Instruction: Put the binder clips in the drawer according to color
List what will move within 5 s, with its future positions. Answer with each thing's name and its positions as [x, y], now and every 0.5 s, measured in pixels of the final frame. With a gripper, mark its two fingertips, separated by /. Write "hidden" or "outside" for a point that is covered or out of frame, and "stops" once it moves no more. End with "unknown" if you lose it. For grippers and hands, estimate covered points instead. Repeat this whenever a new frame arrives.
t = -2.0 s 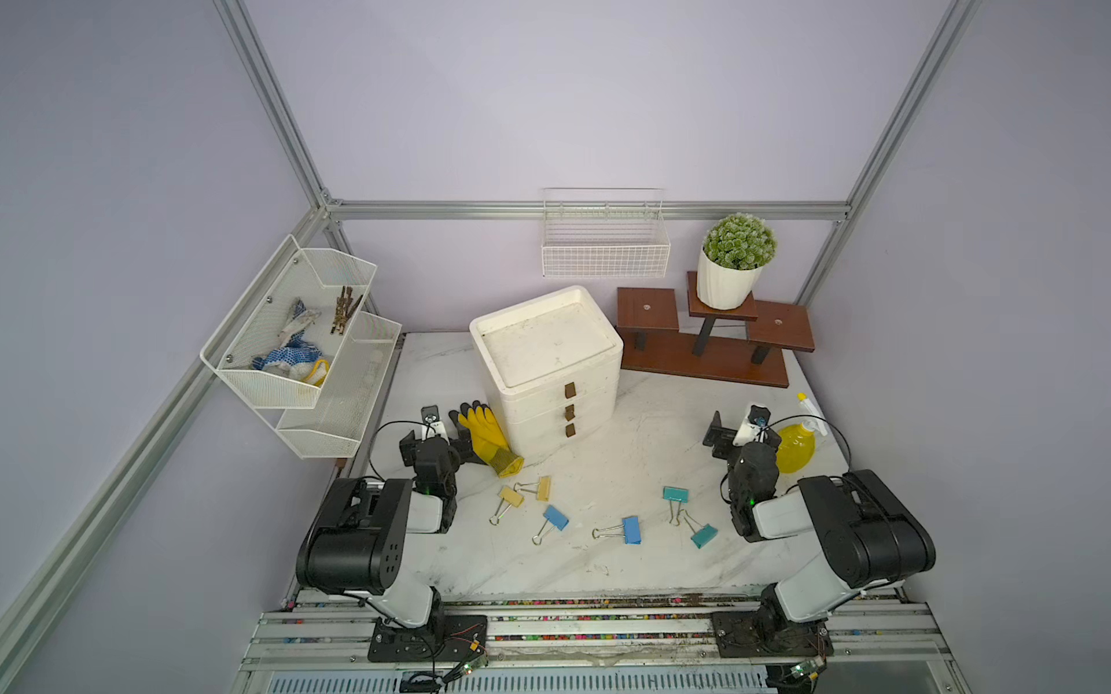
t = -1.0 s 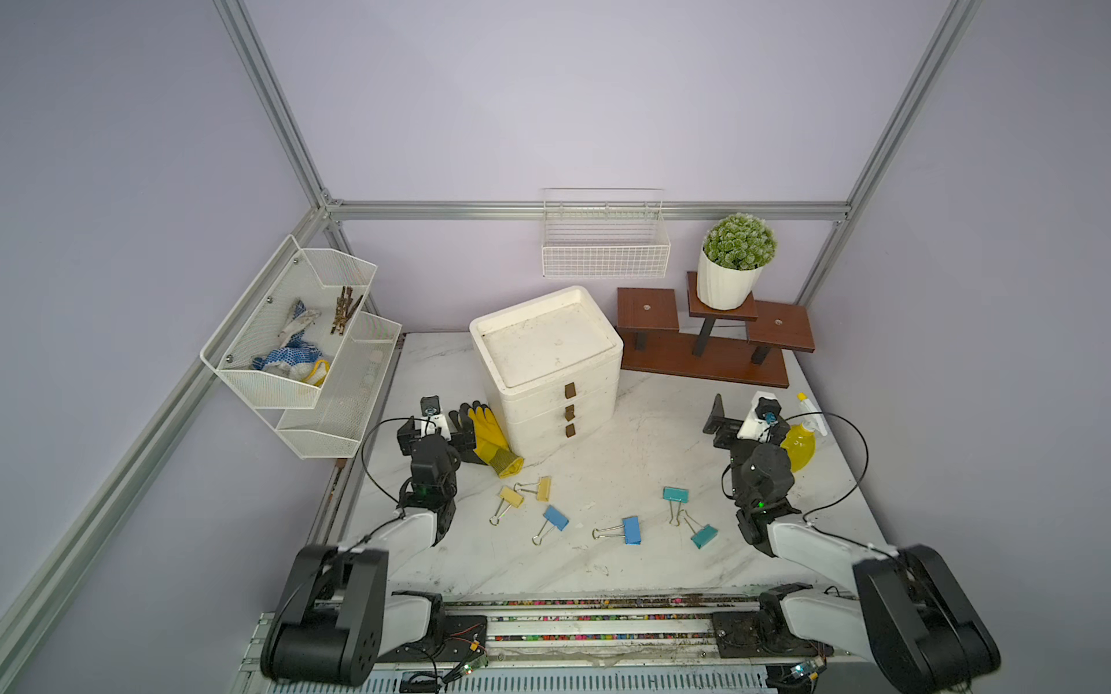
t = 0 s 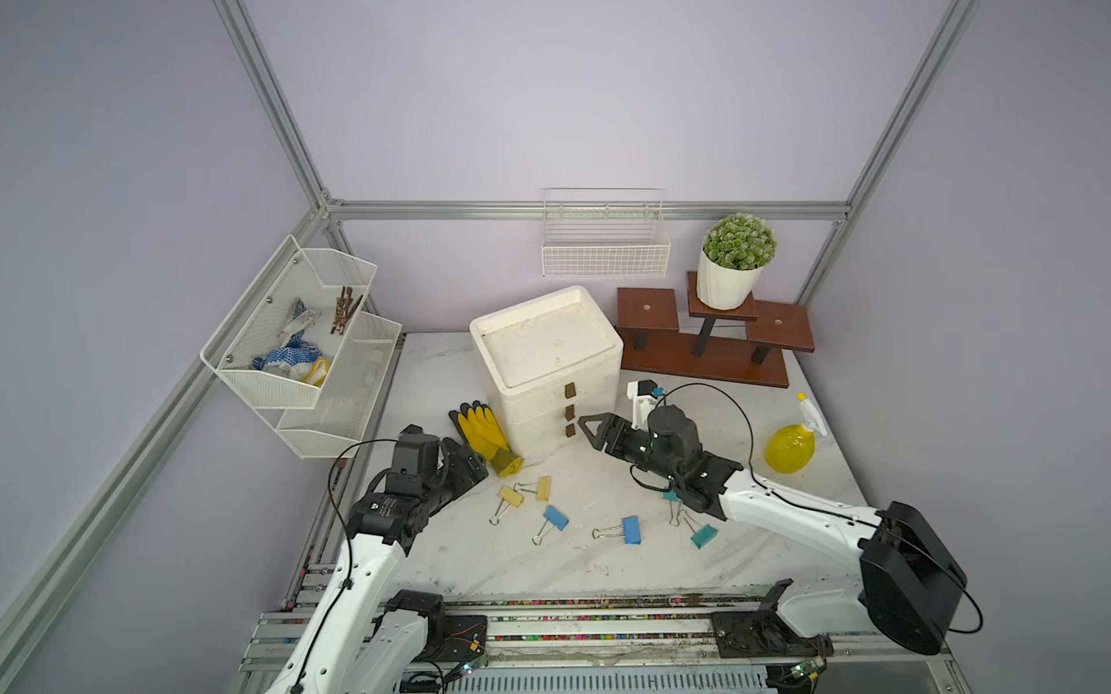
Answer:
white top drawer with brown handle: [552, 364] [552, 364] [552, 364] [552, 364] [552, 364] [552, 364] [561, 375] [579, 400] stops
robot's left gripper: [449, 484]/[483, 458] [453, 482]/[486, 458] [457, 481]/[489, 458] [456, 475]/[488, 452] [455, 474]/[487, 451] [455, 474]/[487, 451] [456, 476]/[488, 454] [461, 490]/[491, 468] [471, 499]/[497, 479] [484, 512]/[520, 501] [490, 489]/[522, 476]
robot's right gripper: [580, 419]/[599, 427] [562, 390]/[574, 403] [562, 389]/[569, 398] [565, 385]/[573, 398] [567, 385]/[573, 396] [571, 389]/[571, 391] [586, 400]/[587, 402] [608, 429]/[609, 431] [609, 433]/[619, 444] [631, 422]/[652, 437] [638, 430]/[660, 443]

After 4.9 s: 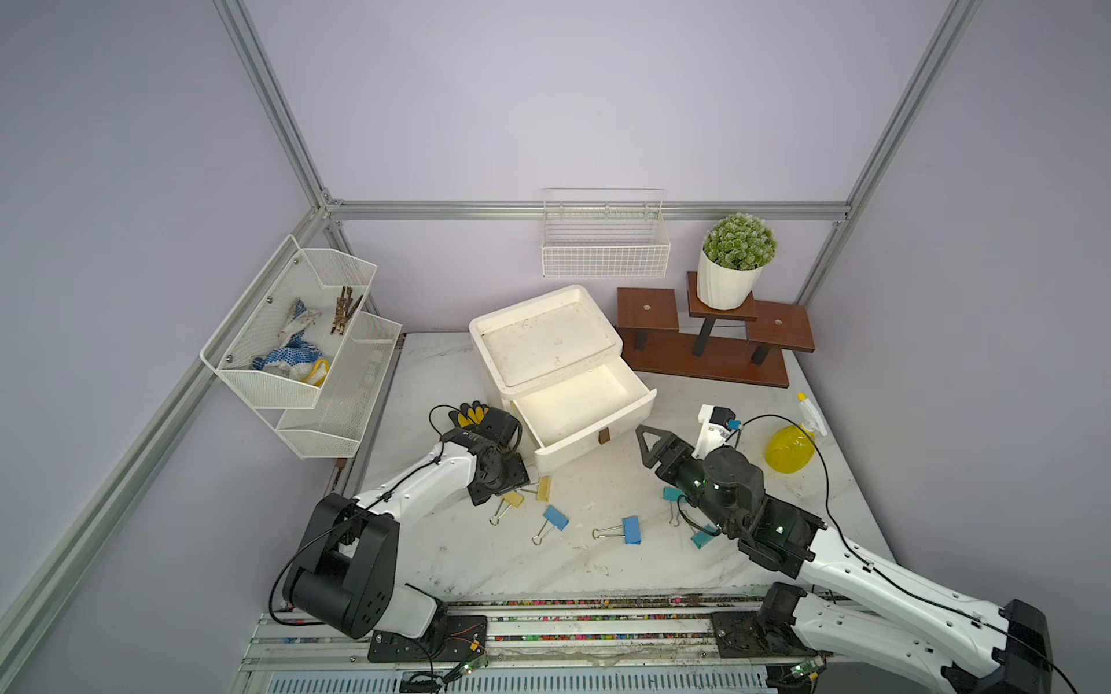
robot's left gripper: [491, 493]/[521, 480] [491, 498]/[521, 487] [479, 510]/[506, 499] [478, 522]/[505, 491] [468, 486]/[506, 471] [487, 478]/[520, 490] [488, 494]/[523, 514] [487, 506]/[517, 524] [500, 500]/[516, 514] stops

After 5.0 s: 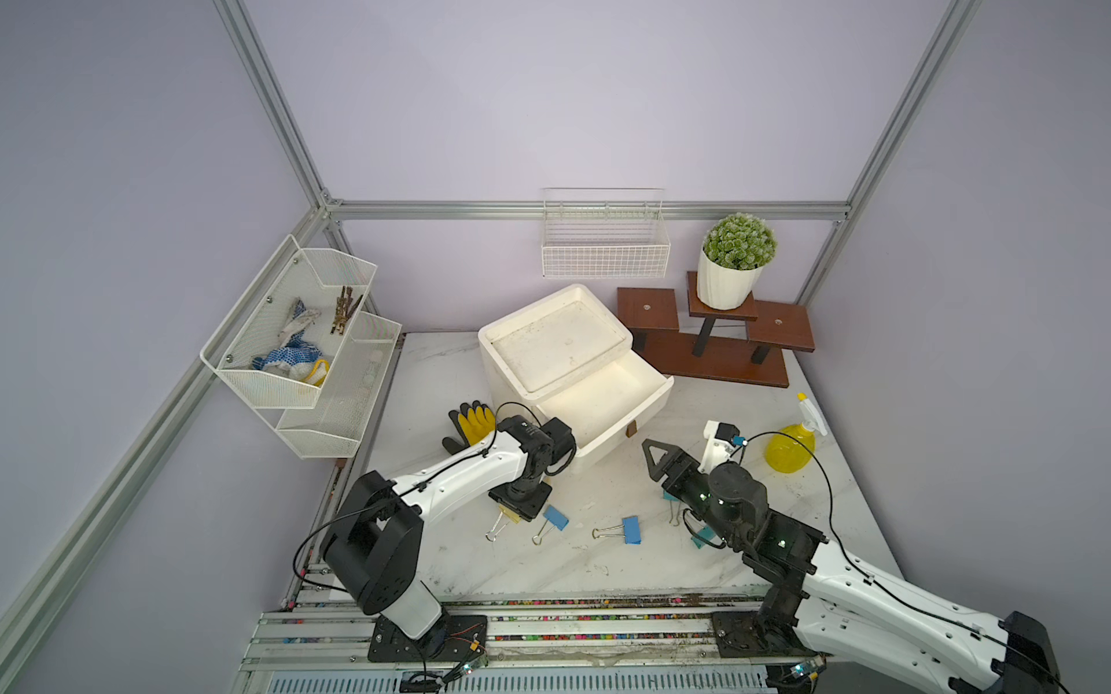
yellow binder clip: [503, 517] [516, 499] [585, 426] stops
yellow binder clip: hidden [536, 488] [536, 488] [536, 488] [536, 488] hidden hidden hidden hidden [517, 503] [517, 503]
robot's left gripper: [504, 504]/[524, 515] [504, 467]/[529, 472] [592, 386]/[616, 392] [585, 397]/[615, 407] [563, 396]/[600, 401] [500, 504]/[540, 483] [520, 506]/[550, 484] [526, 502]/[550, 484] [502, 519]/[521, 502] [500, 531]/[514, 501] [519, 515]/[525, 475]

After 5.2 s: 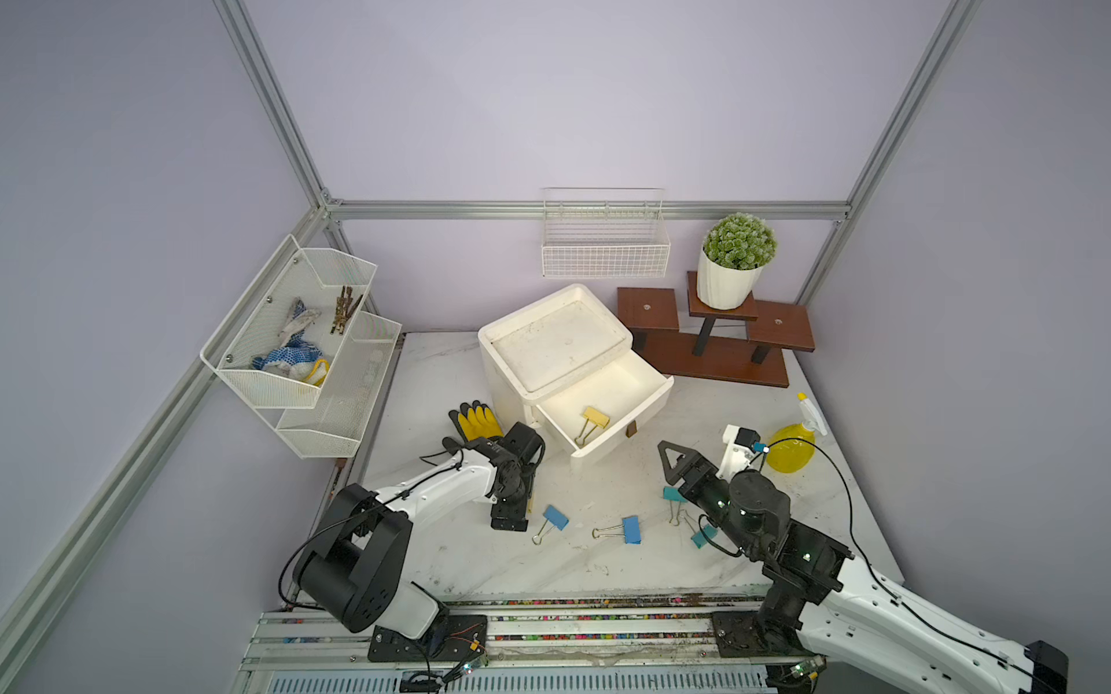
yellow binder clip: [517, 503] hidden hidden hidden hidden hidden hidden hidden hidden hidden [601, 396]
robot's left gripper: [520, 527]/[526, 488] [528, 515]/[533, 473] [531, 513]/[535, 483] [523, 510]/[527, 488] [512, 453]/[527, 431] [598, 390]/[623, 385] [590, 404]/[613, 403] [594, 401]/[617, 401] [591, 398]/[621, 398] [584, 380]/[617, 378] [555, 391]/[588, 388]
robot's right gripper: [660, 443]/[680, 458] [660, 443]/[680, 458] [662, 444]/[682, 459] [662, 446]/[682, 460] [664, 443]/[685, 457] [667, 442]/[689, 457] [665, 445]/[687, 459] [659, 447]/[682, 461] [650, 434]/[660, 449] [629, 437]/[632, 450] [630, 430]/[631, 440]

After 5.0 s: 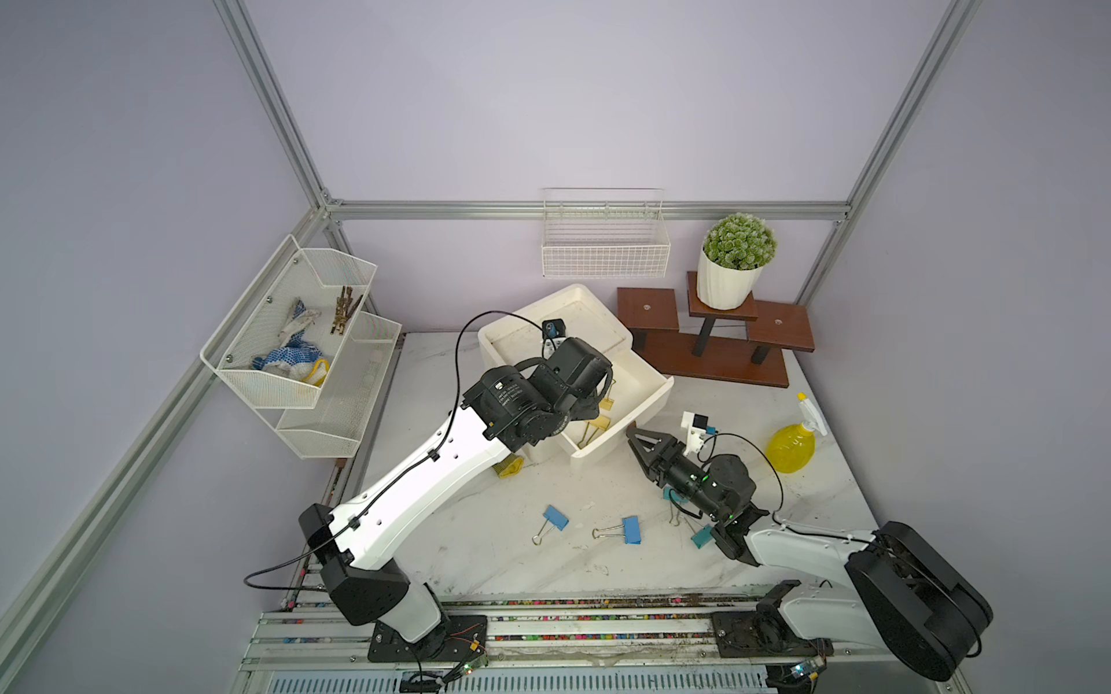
white top drawer with brown handle: [602, 401] [602, 401] [597, 396] [585, 384] [569, 367] stops
robot's left gripper: [555, 391]/[588, 388] [517, 405]/[550, 401] [485, 453]/[513, 448] [488, 471]/[512, 466] [491, 475]/[514, 469] [491, 480]/[514, 474] [489, 491]/[516, 482] stops
robot's right gripper: [630, 430]/[631, 440] [630, 428]/[630, 435] [632, 426]/[632, 428] [616, 404]/[616, 405] [595, 390]/[595, 391] [587, 390]/[587, 391] [593, 417]/[597, 428] [587, 416]/[589, 426] [587, 408]/[588, 416] stops

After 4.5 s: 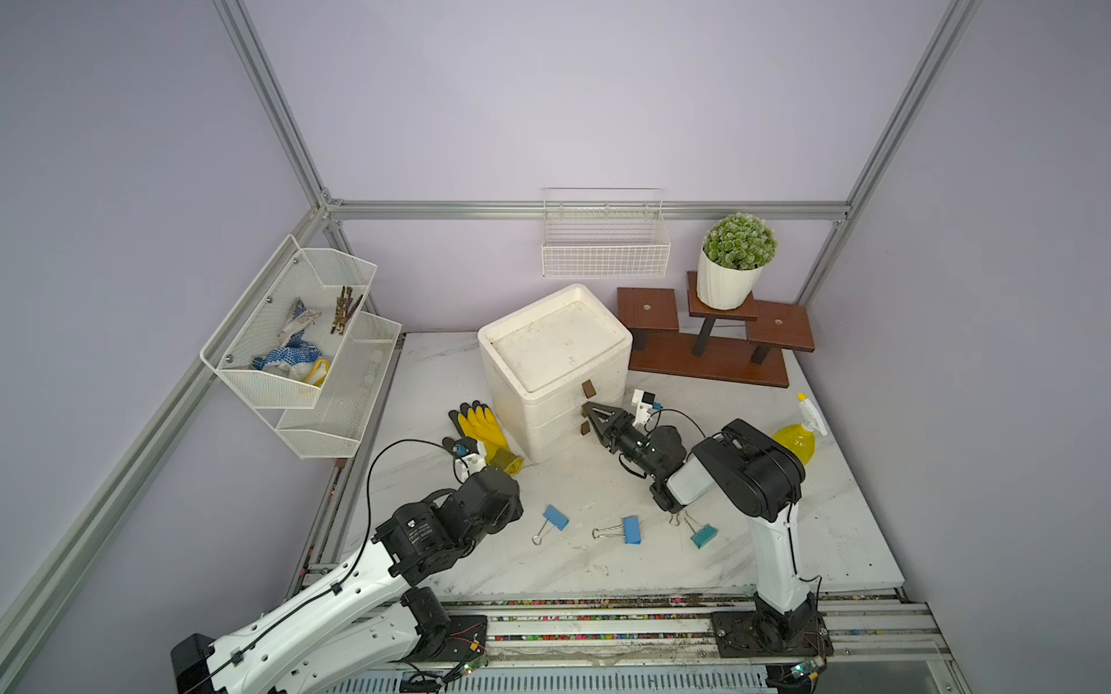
white middle drawer with brown handle: [564, 389] [576, 400] [588, 411] [598, 420] stops
blue binder clip: [552, 522] [552, 522] [552, 522] [552, 522] [552, 522] [552, 522] [550, 525] [543, 533] [537, 540] stops
robot's left gripper: [495, 492]/[518, 485] [496, 492]/[518, 485] [495, 492]/[518, 484] [500, 497]/[522, 488] [509, 503]/[532, 493] [521, 507]/[553, 505] [524, 517]/[555, 517] [541, 519]/[565, 508] [517, 540]/[539, 525] [526, 516]/[558, 509] [526, 534]/[559, 543]
robot's right gripper: [586, 406]/[587, 413] [588, 410]/[588, 412] [609, 430]/[609, 433] [625, 446]/[626, 448] [628, 448]/[633, 458] [642, 433]/[656, 447] [644, 439]/[661, 452] [654, 440]/[670, 452] stops

